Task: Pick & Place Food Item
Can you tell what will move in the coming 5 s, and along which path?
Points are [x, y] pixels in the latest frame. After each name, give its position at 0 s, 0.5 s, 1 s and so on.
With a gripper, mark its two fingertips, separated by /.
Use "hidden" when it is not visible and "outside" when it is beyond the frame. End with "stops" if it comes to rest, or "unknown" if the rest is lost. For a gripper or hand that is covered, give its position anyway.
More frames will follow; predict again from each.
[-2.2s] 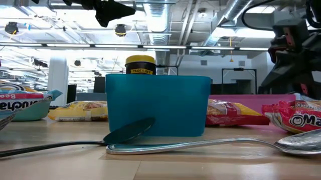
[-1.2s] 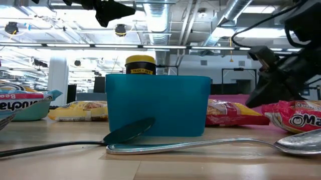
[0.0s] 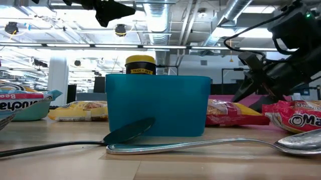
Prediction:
red ramen packet: [231, 113] [231, 113] [230, 113] [228, 113] [227, 112] [225, 110] [221, 104] [221, 93] [221, 82] [226, 60] [229, 62]
robot's right gripper: [230, 104]/[239, 115] [229, 103]/[238, 113] [229, 102]/[238, 113] [226, 99]/[231, 106] [228, 102]/[229, 104] [224, 97]/[224, 97] [213, 81]/[213, 81] [209, 73]/[209, 73] [213, 48]/[213, 48] [219, 24]/[219, 24] [225, 36]/[225, 36]

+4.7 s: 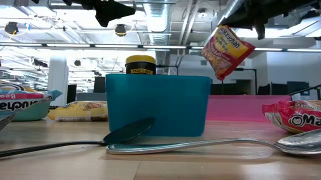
red ramen packet: [228, 52] [230, 69] [223, 89] [209, 97] [201, 99] [199, 99] [198, 99] [199, 99] [210, 103] [226, 112] [226, 112]
robot's right gripper: [222, 24]/[222, 24] [224, 45]/[224, 45] [215, 67]/[215, 67] [206, 77]/[206, 77] [201, 89]/[201, 89] [199, 88]/[199, 88] [195, 86]/[200, 89] [193, 76]/[197, 80] [199, 79]/[204, 82] [221, 75]/[225, 77] [239, 80]/[243, 82]

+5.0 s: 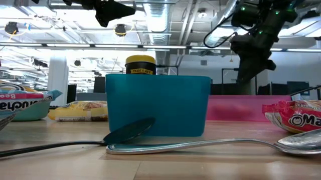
red ramen packet: [305, 116] [305, 116] [305, 116] [305, 116] [303, 116] [302, 116] [303, 116] [303, 116] [303, 113] [300, 111] [292, 118]
robot's right gripper: [239, 80]/[243, 82] [257, 70]/[257, 76] [270, 76]/[266, 83] [278, 98]/[272, 105] [268, 102]/[266, 106] [270, 103]/[267, 108] [274, 115]/[271, 119] [273, 118]/[272, 118] [271, 118]/[271, 118] [265, 120]/[265, 120] [256, 111]/[256, 111]

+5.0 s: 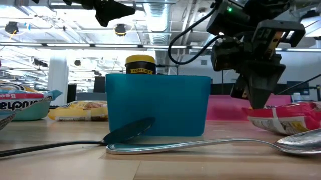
red ramen packet: [292, 118] [286, 112] [269, 95] [235, 73] [226, 72] [217, 70] [217, 78] [216, 89] [214, 89] [212, 90] [210, 92]
robot's right gripper: [256, 111]/[256, 111] [250, 93]/[250, 93] [238, 64]/[238, 64] [222, 45]/[222, 45] [210, 43]/[210, 43] [211, 51]/[211, 51] [211, 59]/[211, 59] [212, 71]/[212, 71] [209, 68]/[209, 68] [209, 69]/[209, 69] [207, 77]/[207, 77]

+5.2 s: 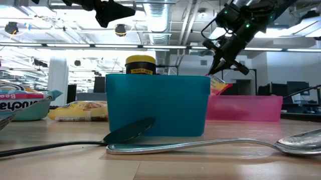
red ramen packet: [221, 112] [221, 112] [221, 112] [221, 112] [221, 112] [221, 112] [221, 112] [217, 111] [215, 111] [213, 110] [212, 110]
red ramen packet: [209, 93] [202, 98] [199, 98] stops
robot's left gripper: [135, 12]/outside [135, 12]/outside [135, 12]/outside [135, 12]/outside [135, 12]/outside [135, 12]/outside [135, 12]/outside [135, 12]/outside [135, 12]/outside [135, 12]/outside [133, 18]/[129, 0]
robot's right gripper: [208, 75]/[208, 75] [213, 81]/[214, 82] [214, 83]/[218, 84] [237, 96]/[237, 96] [233, 100]/[233, 100] [236, 104]/[236, 104] [235, 104]/[235, 104] [226, 115]/[226, 115] [220, 103]/[220, 103] [222, 109]/[222, 109] [225, 97]/[225, 97]

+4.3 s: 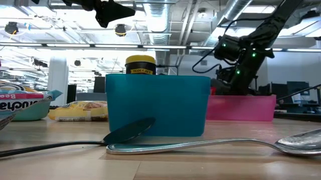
robot's left gripper: [135, 12]/outside [135, 15]/outside [127, 32]/[122, 18] [110, 26]/[95, 7] [102, 10]/outside [108, 55]/[101, 59] [103, 82]/[95, 89] [90, 94]/[82, 101] [93, 107]/[86, 115] [94, 112]/[90, 119] [95, 114]/[93, 116]
robot's right gripper: [223, 112]/[223, 112] [222, 101]/[222, 101] [226, 91]/[226, 91] [222, 80]/[222, 80] [220, 75]/[220, 75] stops

